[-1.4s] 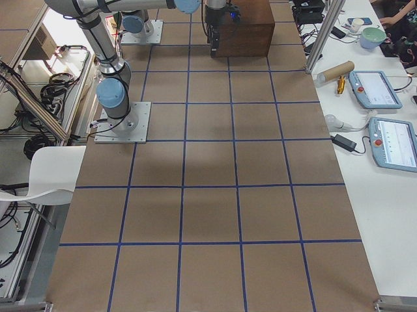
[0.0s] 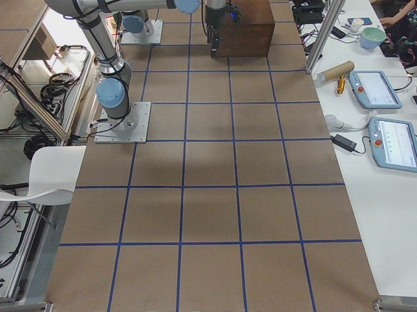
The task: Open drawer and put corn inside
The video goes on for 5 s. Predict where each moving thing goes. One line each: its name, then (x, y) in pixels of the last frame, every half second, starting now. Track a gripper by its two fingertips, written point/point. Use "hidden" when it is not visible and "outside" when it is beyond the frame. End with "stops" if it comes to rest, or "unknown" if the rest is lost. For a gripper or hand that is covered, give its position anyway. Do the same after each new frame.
robot's left gripper: outside outside outside outside outside outside outside/(233, 2) (234, 2)/(236, 4) (234, 7)/(235, 9) stops

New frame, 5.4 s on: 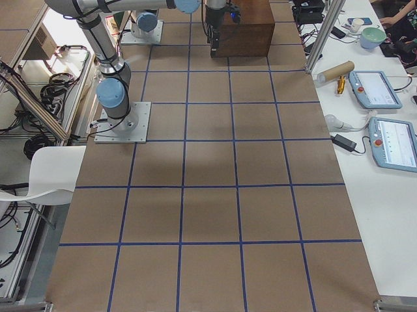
robot's left gripper: (233, 9)/(235, 11) (232, 6)/(234, 8) (230, 3)/(233, 5) (229, 1)/(232, 2) outside/(231, 1) outside outside outside outside outside/(227, 3) (225, 1)/(225, 6)

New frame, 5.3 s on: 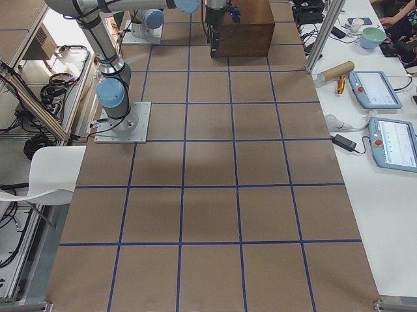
robot's left gripper: (225, 2)/(225, 7) (224, 2)/(225, 7) (224, 4)/(225, 8) (224, 5)/(225, 8) (224, 5)/(225, 8) (225, 7)/(225, 7) (225, 6)/(225, 7) outside outside outside outside

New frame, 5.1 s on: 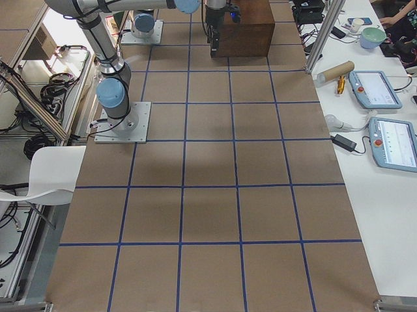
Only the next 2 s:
robot's left gripper: outside/(234, 0) outside outside outside outside

